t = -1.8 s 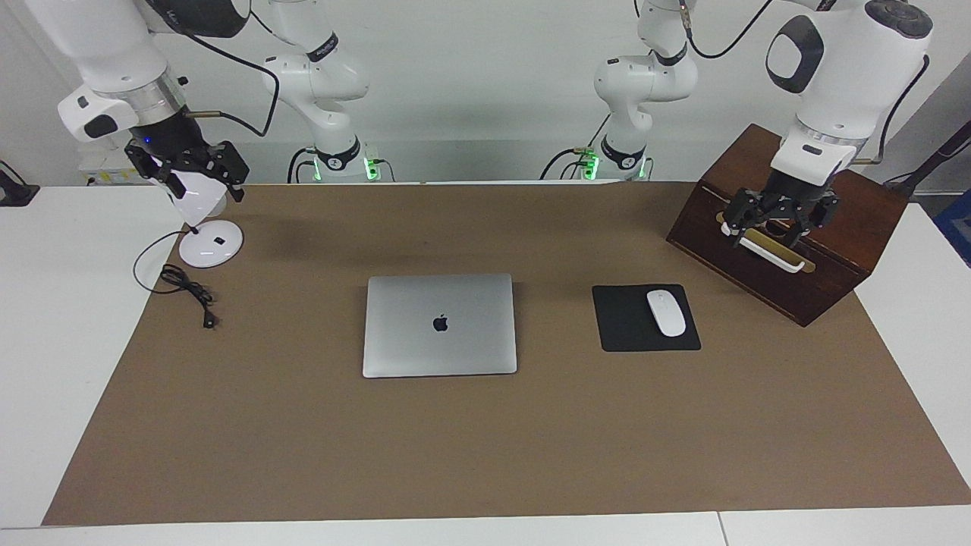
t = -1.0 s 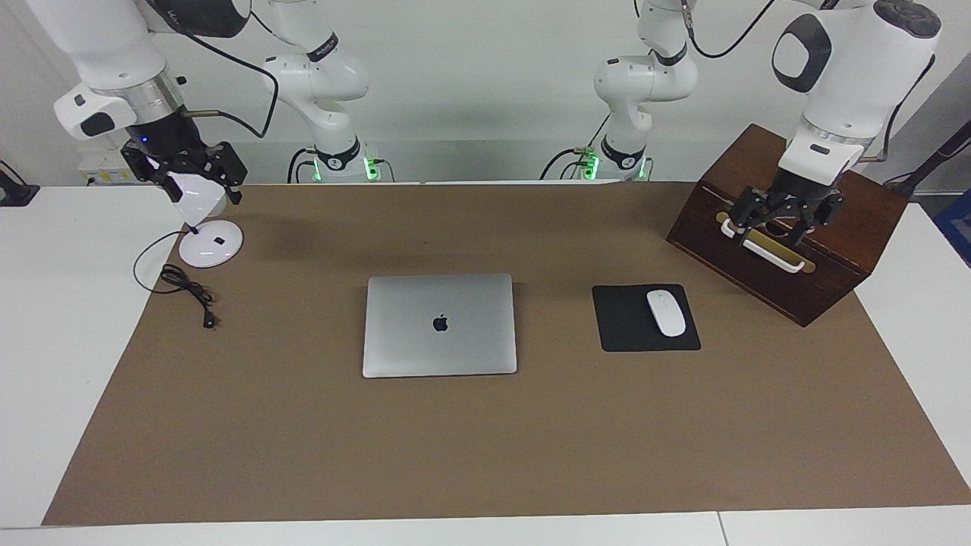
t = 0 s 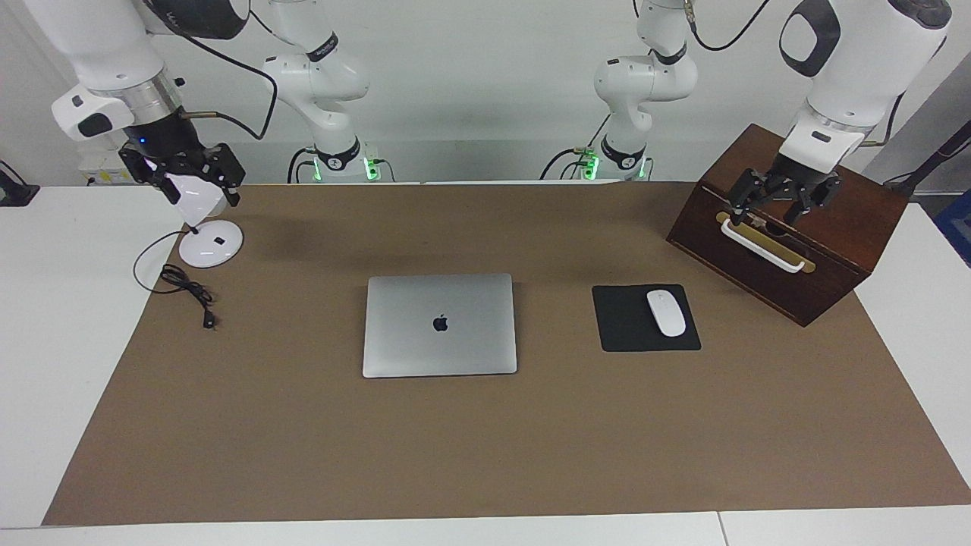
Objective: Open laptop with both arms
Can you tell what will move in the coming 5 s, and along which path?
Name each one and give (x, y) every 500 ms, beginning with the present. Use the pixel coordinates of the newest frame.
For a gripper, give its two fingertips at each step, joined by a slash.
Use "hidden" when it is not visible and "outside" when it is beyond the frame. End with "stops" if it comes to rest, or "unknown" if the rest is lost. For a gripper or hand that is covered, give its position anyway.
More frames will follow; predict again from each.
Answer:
robot's left gripper: (738, 221)/(787, 220) (742, 221)/(791, 219) (741, 220)/(790, 219) (749, 225)/(775, 224) (767, 237)/(767, 237) (735, 262)/(735, 262) (678, 275)/(679, 275) (619, 284)/(619, 284) (571, 273)/(572, 273) (529, 255)/(529, 255) (514, 249)/(515, 249)
robot's right gripper: (178, 200)/(233, 202) (192, 228)/(244, 228) (267, 259)/(301, 259) (351, 247)/(376, 251) (391, 248)/(412, 255) (406, 252)/(425, 260) (411, 271)/(429, 282) (411, 272)/(429, 283) (411, 273)/(429, 285) (413, 277)/(431, 289) (419, 279)/(439, 291)

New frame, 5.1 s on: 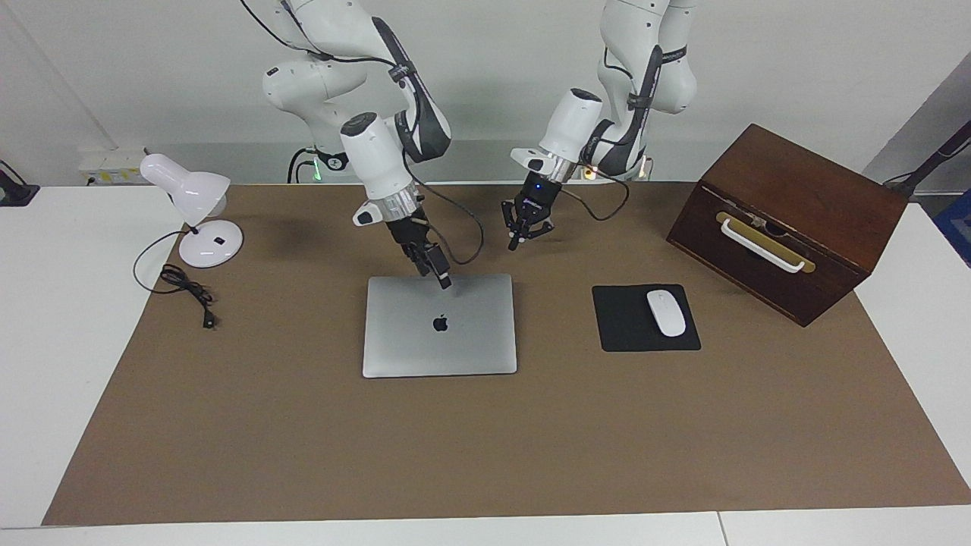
robot's left gripper: (511, 250)/(511, 251) (504, 262)/(504, 262) (497, 271)/(497, 272) (495, 280)/(495, 280) stops
robot's right gripper: (426, 275)/(445, 287) (432, 252)/(452, 263) (417, 258)/(436, 270) (414, 258)/(433, 271) (412, 259)/(431, 272) (405, 264)/(424, 278) (401, 268)/(420, 281) (400, 274)/(419, 288) (396, 284)/(415, 298) (401, 289)/(419, 303) (405, 292)/(424, 305)

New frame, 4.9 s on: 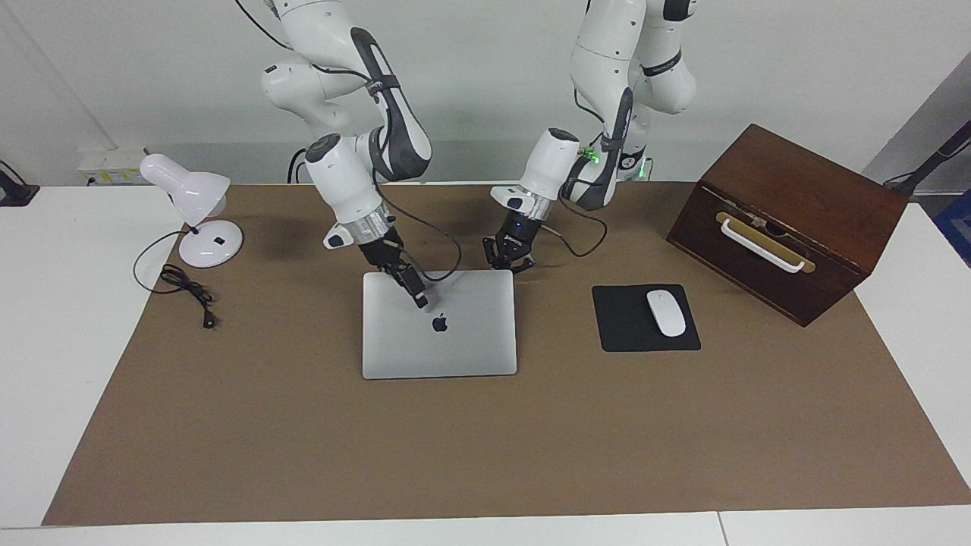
robot's left gripper: (493, 287)/(493, 287) (493, 287)/(493, 287) (493, 287)/(493, 287) (493, 287)/(493, 287) (493, 287)/(493, 287) (493, 287)/(493, 287) (493, 287)/(493, 287) (496, 289)/(497, 289) (504, 295)/(504, 295) (514, 285)/(514, 285) (536, 278)/(536, 278)
robot's right gripper: (404, 292)/(423, 305) (414, 296)/(435, 308) (393, 323)/(415, 336) (385, 336)/(408, 349) (377, 351)/(401, 365) (382, 347)/(407, 361) (376, 328)/(403, 341) (321, 294)/(358, 305) (236, 238)/(289, 240) (177, 190)/(241, 187) (160, 192)/(223, 189)

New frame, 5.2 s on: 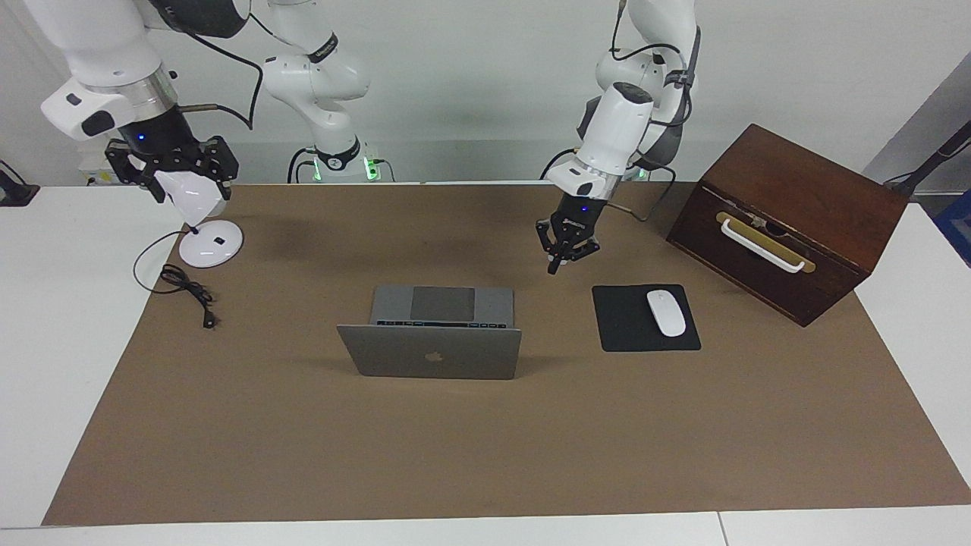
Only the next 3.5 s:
robot's left gripper: (551, 273)/(551, 273) (593, 256)/(594, 256) (638, 241)/(641, 242) (661, 232)/(703, 239) (693, 228)/(739, 232) (739, 202)/(789, 204) (740, 202)/(790, 204) (734, 197)/(783, 199)
robot's right gripper: (164, 198)/(225, 196) (157, 200)/(218, 199) (168, 200)/(225, 200) (172, 199)/(229, 200) (173, 198)/(230, 199) (203, 198)/(256, 199) stops

